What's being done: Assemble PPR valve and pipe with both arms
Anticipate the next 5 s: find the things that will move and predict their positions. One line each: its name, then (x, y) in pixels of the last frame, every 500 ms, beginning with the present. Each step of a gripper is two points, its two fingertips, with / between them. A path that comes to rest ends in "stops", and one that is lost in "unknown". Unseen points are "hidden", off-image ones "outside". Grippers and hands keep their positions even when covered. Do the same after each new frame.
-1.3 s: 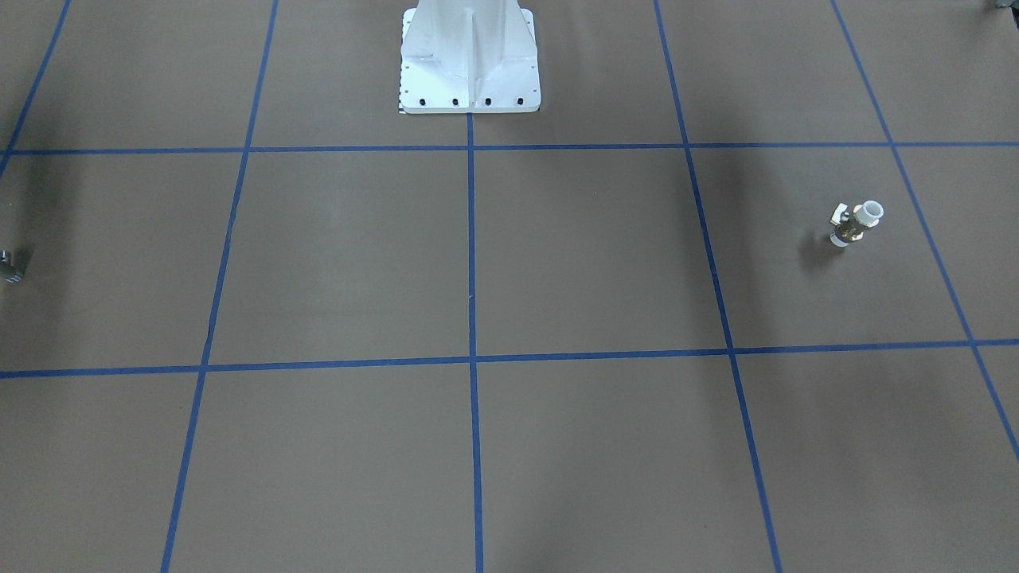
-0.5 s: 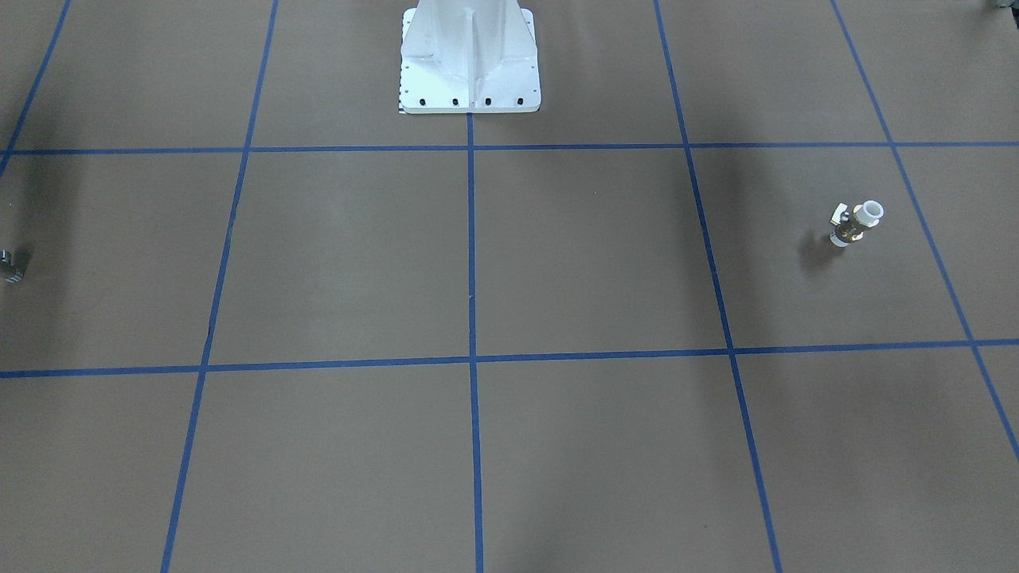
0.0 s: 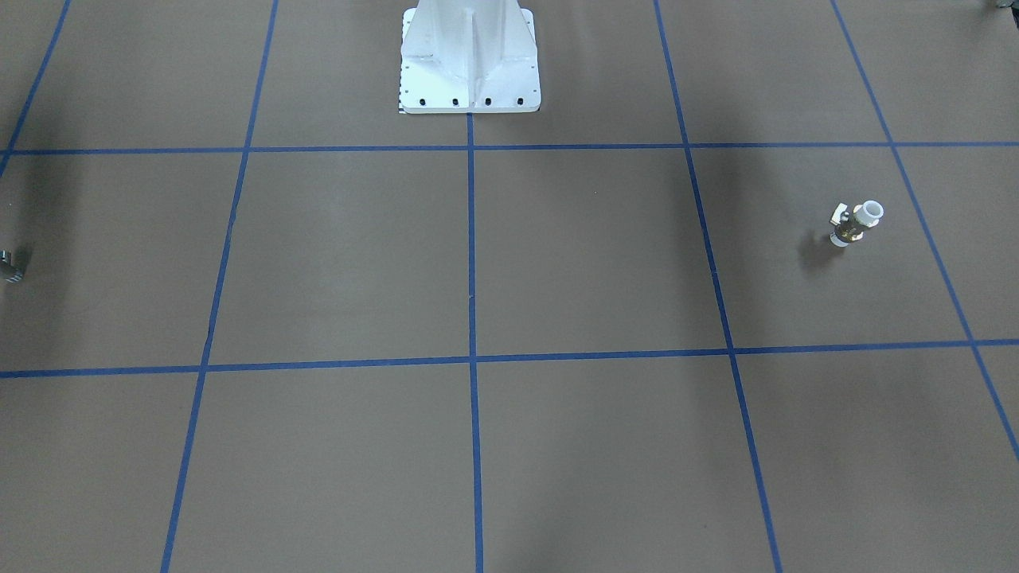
robot's left gripper: outside outside/(1002, 196) (990, 209)/(925, 200) (930, 204)/(873, 199) (909, 205)/(854, 200) (896, 210)/(842, 205) (895, 220)/(842, 213) (890, 222)/(844, 216) (884, 222)/(848, 218) (878, 223)/(851, 219) (872, 214)/(846, 211)

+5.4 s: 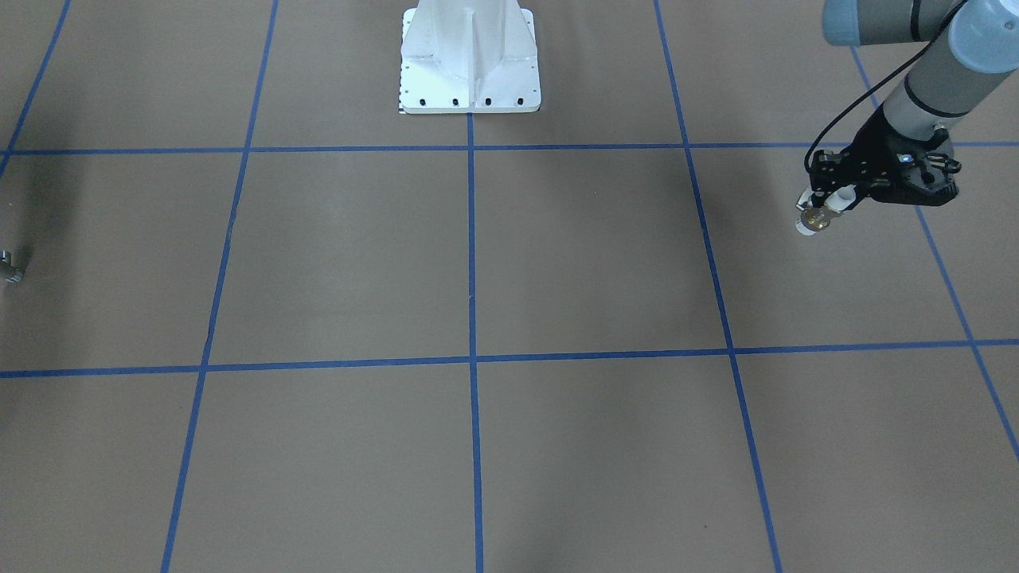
white and brass PPR valve: (823, 210) (676, 209) (560, 225) (496, 270) (476, 279) (473, 280) (473, 282) (471, 282) stops
robot's left gripper: (845, 207)/(817, 205) (717, 194)/(686, 195) (563, 219)/(532, 223) (505, 270)/(475, 273) (493, 274)/(464, 277) (491, 279)/(462, 282) (491, 281)/(463, 284) (490, 280)/(462, 283) (484, 277)/(457, 279) stops

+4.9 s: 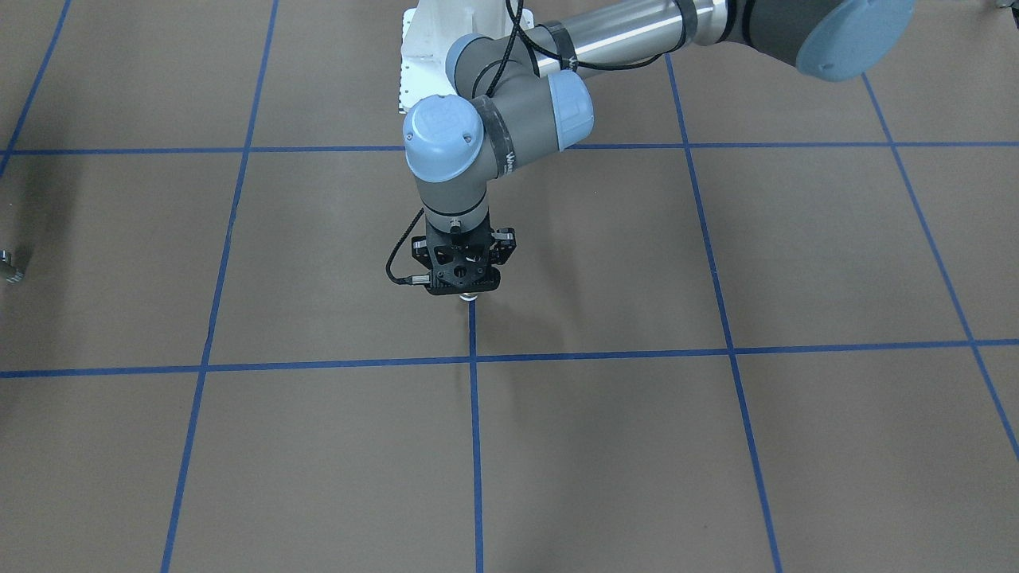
robot's left gripper: (483, 276)/(455, 278) (489, 275)/(451, 279) (492, 271)/(438, 274) (496, 254)/(433, 254) (596, 242)/(530, 236) (614, 239)/(547, 232) stops
robot's right gripper: outside outside outside outside outside outside (11, 231)/outside (27, 244)/outside (34, 253)/outside (33, 258)/outside (34, 262)/(8, 269)

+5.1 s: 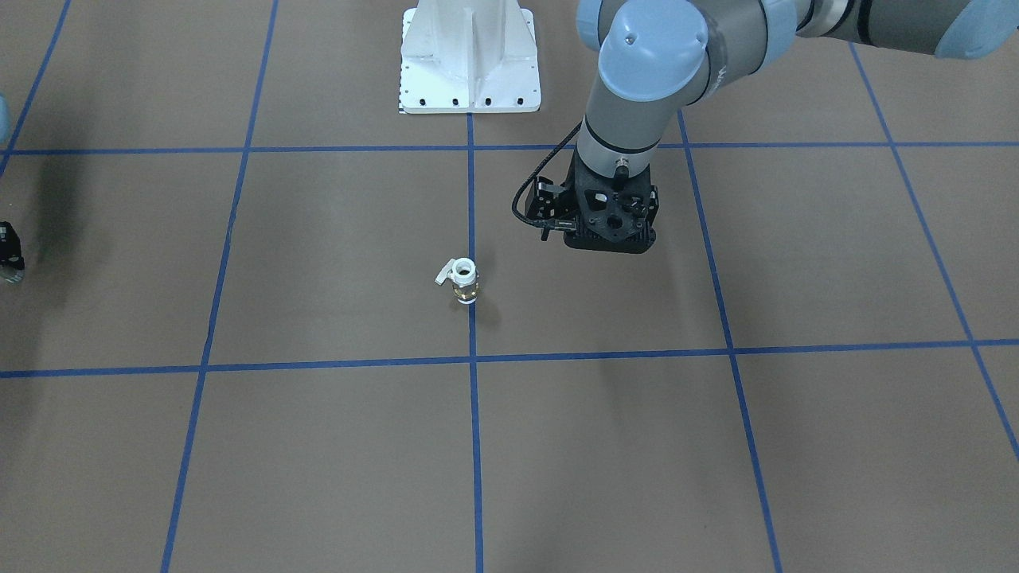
small metal pipe fitting: (10, 267) (8, 270) (6, 272) (32, 278) (121, 290) (174, 298) hidden hidden hidden hidden hidden
robot's left gripper: (612, 243)/(547, 238) (607, 240)/(543, 235) (604, 238)/(540, 233) (604, 238)/(540, 232) (659, 263)/(593, 252) (805, 300)/(736, 285) (846, 293)/(782, 278) stops
robot's right gripper: (35, 262)/(7, 269) (34, 262)/(7, 269) (29, 264)/(11, 269) (20, 274)/(1, 278) (73, 302)/(50, 304) (268, 282)/(247, 280) (401, 272)/(380, 268) (437, 263)/(418, 260) (466, 268)/(447, 265) (473, 266)/(455, 263) (475, 264)/(456, 261)

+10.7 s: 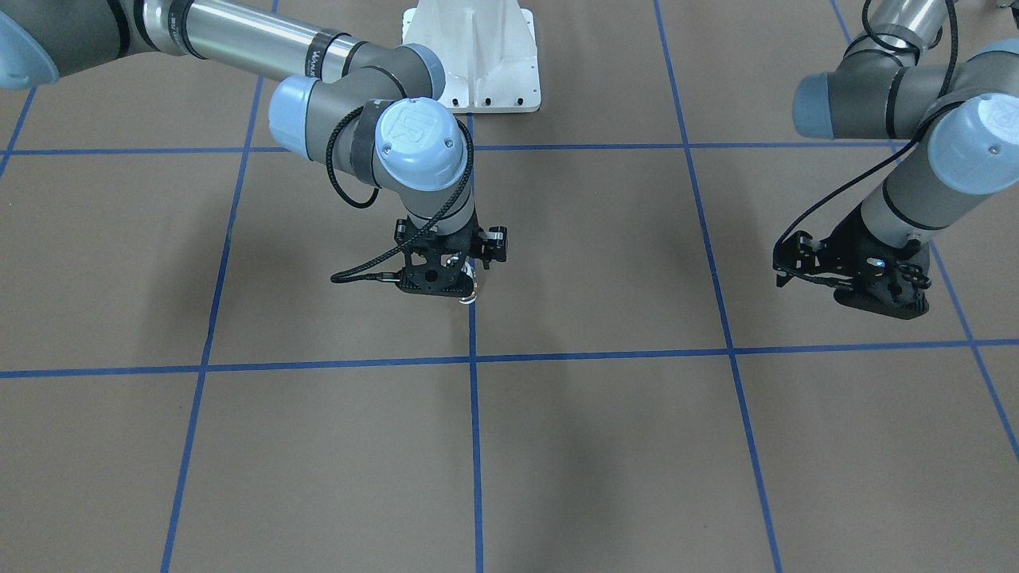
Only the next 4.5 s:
robot's left gripper: (846, 298)/(782, 283) (845, 299)/(781, 284) (845, 299)/(781, 284) (934, 302)/(864, 283) outside outside outside outside stops
robot's right gripper: (491, 265)/(439, 261) (497, 263)/(437, 258) (493, 241)/(429, 237) (332, 223)/(257, 222) (42, 236)/outside outside outside outside outside outside

